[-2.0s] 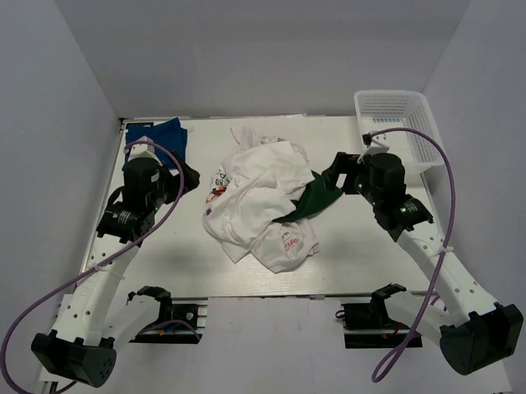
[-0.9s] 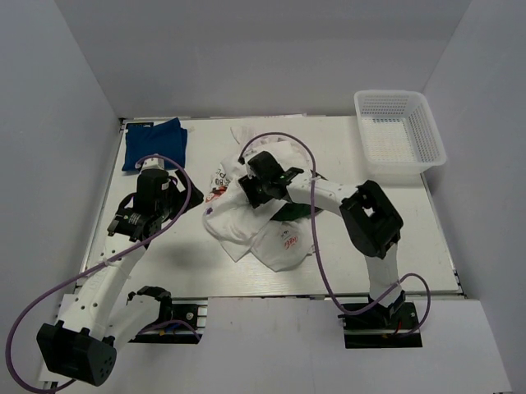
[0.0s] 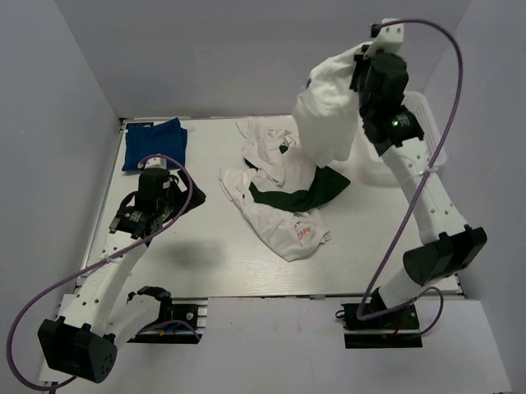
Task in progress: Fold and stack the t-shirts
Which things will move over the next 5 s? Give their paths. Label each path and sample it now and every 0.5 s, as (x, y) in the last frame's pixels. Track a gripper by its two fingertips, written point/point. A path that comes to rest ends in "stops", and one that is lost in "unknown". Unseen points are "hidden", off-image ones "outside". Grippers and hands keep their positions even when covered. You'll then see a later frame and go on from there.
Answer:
white t-shirt with cartoon print: (329, 107) (405, 87) (390, 126) (395, 136) stops
white and dark green t-shirt: (291, 169) (291, 169) (291, 169) (291, 169) (291, 168) (292, 166) (339, 133) (406, 91) (399, 103) (398, 123) (400, 127)
robot's left gripper: (180, 207)/(204, 195) (178, 207)/(203, 194) (180, 205)/(204, 193) (182, 203)/(205, 190) (185, 205)/(208, 194) (185, 207)/(208, 195) (185, 205)/(208, 193) (186, 206)/(209, 195) (189, 207)/(213, 195) (190, 202)/(213, 190) (189, 202)/(213, 190)
robot's right gripper: (364, 62)/(365, 62) (453, 30)/(454, 31) (409, 91)/(424, 95) (349, 114)/(373, 116) (304, 167)/(324, 166) (303, 149)/(303, 149) (352, 47)/(352, 47) outside (463, 24)/(463, 24) (422, 101)/(422, 101) (389, 128)/(405, 132)

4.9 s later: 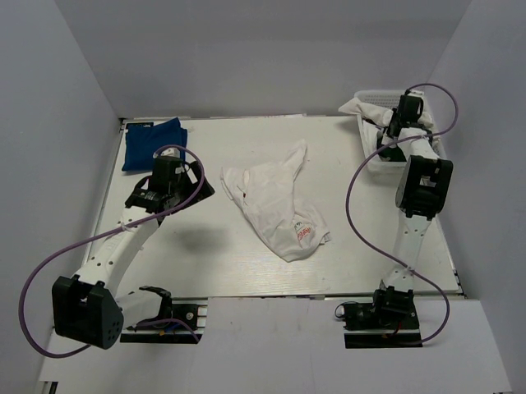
white t-shirt with red Coca-Cola logo: (277, 204) (277, 204) (277, 204) (277, 204) (277, 204) (277, 204) (277, 204) (272, 192) (247, 177) (246, 194) (255, 207)
robot's left gripper: (189, 202)/(213, 190) (191, 201)/(214, 190) (191, 199)/(215, 188) (193, 199)/(216, 187) (197, 198)/(220, 188) (213, 178)/(235, 171) (229, 179)/(229, 179) (221, 170)/(221, 170) (165, 122)/(165, 122) (188, 114)/(188, 114) (183, 193)/(207, 181)
robot's right gripper: (395, 132)/(398, 133) (379, 99)/(403, 101) (362, 107)/(375, 107) (385, 102)/(385, 102) (391, 122)/(394, 123) (342, 113)/(367, 114) (301, 235)/(323, 230) (307, 219)/(307, 219) (347, 139)/(347, 139) (325, 142)/(325, 142) (300, 186)/(325, 180)

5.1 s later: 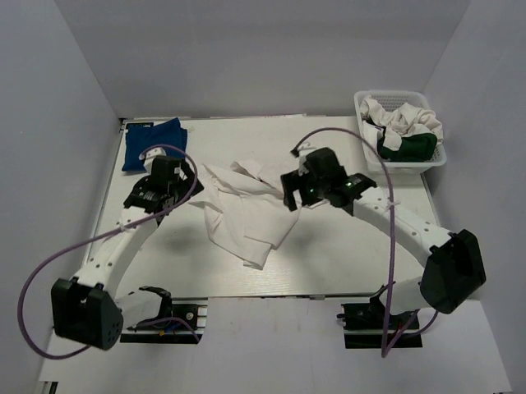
white t-shirt with red Coca-Cola logo: (255, 207) (255, 207) (255, 207) (255, 206) (254, 206) (257, 206) (265, 209) (269, 211) (269, 211) (268, 208) (275, 138)
robot's left gripper: (174, 200)/(198, 185) (173, 213)/(194, 197) (180, 205)/(195, 190) (196, 199)/(196, 199) (181, 186)/(181, 186) (164, 158)/(182, 144) (198, 199)/(220, 192) (203, 192)/(215, 188) (214, 192)/(214, 192) (204, 169)/(204, 169) (148, 87)/(148, 87)
robot's right gripper: (284, 203)/(306, 193) (273, 249)/(291, 233) (272, 247)/(291, 233) (273, 233)/(278, 230) (297, 219)/(297, 219) (326, 161)/(326, 161) (320, 168)/(320, 168) (320, 173)/(320, 173) (326, 173)/(326, 173) (341, 154)/(341, 154) (422, 86)/(422, 86)

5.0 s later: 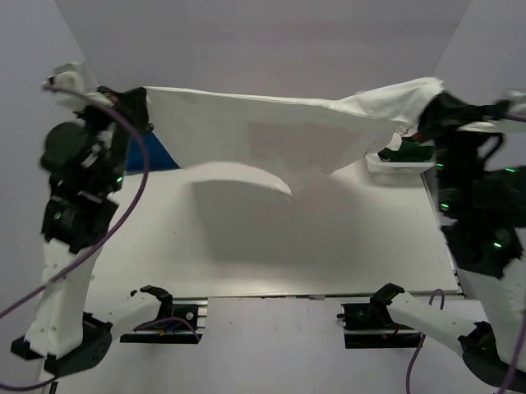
white t-shirt with red Coca-Cola logo: (275, 134) (289, 182) (279, 219) (272, 224) (271, 223) (271, 223) (271, 212) (271, 211) (271, 211) (271, 211) (271, 205)
robot's left gripper: (141, 86)/(141, 86) (66, 82)/(66, 82) (165, 90)/(165, 90) (182, 160)/(201, 154) (185, 154)/(209, 145) (197, 166)/(220, 161) (191, 161)/(212, 155) (190, 150)/(212, 144) (188, 160)/(211, 154) (190, 165)/(213, 158) (196, 156)/(218, 151)
robot's right gripper: (433, 82)/(433, 82) outside (375, 72)/(375, 72) (317, 135)/(338, 130) (317, 158)/(342, 157) (322, 171)/(345, 170) (311, 149)/(332, 146) (307, 142)/(327, 138) (328, 144)/(351, 143) (323, 157)/(345, 157) (317, 145)/(338, 146)

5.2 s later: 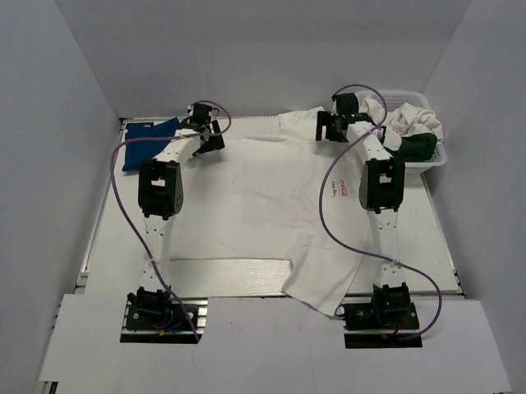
white t-shirt with red Coca-Cola logo: (271, 202) (271, 202) (271, 202) (271, 202) (271, 202) (271, 201) (273, 190) (274, 179) (274, 175) (274, 175) (273, 181)
robot's left gripper: (196, 154)/(218, 149) (168, 184)/(192, 170) (162, 264)/(182, 244) (174, 256)/(177, 253) (176, 250)/(176, 250) (175, 252)/(175, 252) (177, 224)/(177, 224) (178, 200)/(178, 200) (170, 194)/(185, 176) (170, 188)/(187, 170) (188, 199)/(205, 183)
robot's right gripper: (317, 139)/(337, 140) (286, 163)/(309, 154) (304, 240)/(328, 231) (299, 285)/(321, 272) (309, 312)/(330, 296) (320, 291)/(320, 291) (321, 229)/(321, 229) (321, 175)/(321, 175) (316, 158)/(324, 158) (304, 175)/(328, 174) (309, 204)/(332, 205)

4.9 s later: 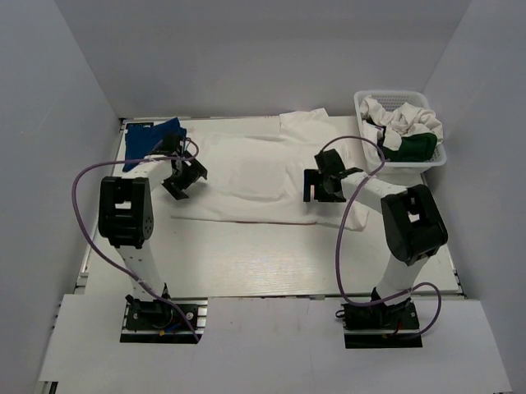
white t-shirt with red Coca-Cola logo: (274, 175) (273, 196) (271, 218) (271, 220) (271, 220) (271, 220) (271, 220) (269, 225) (265, 233) (266, 240) (268, 243)
robot's left gripper: (187, 196)/(204, 180) (183, 228)/(201, 210) (168, 217)/(187, 199) (169, 178)/(187, 165) (173, 181)/(183, 174) (178, 179)/(178, 179) (177, 181)/(178, 181) (172, 190)/(173, 189) (163, 190)/(164, 190) (163, 207)/(164, 206) (157, 235)/(172, 220)
robot's right gripper: (307, 199)/(331, 199) (316, 231)/(339, 236) (313, 202)/(338, 203) (309, 148)/(333, 149) (312, 133)/(335, 133) (302, 142)/(322, 139) (309, 143)/(309, 143) (313, 137)/(313, 137) (333, 174)/(333, 174) (343, 199)/(343, 199) (332, 236)/(352, 239)

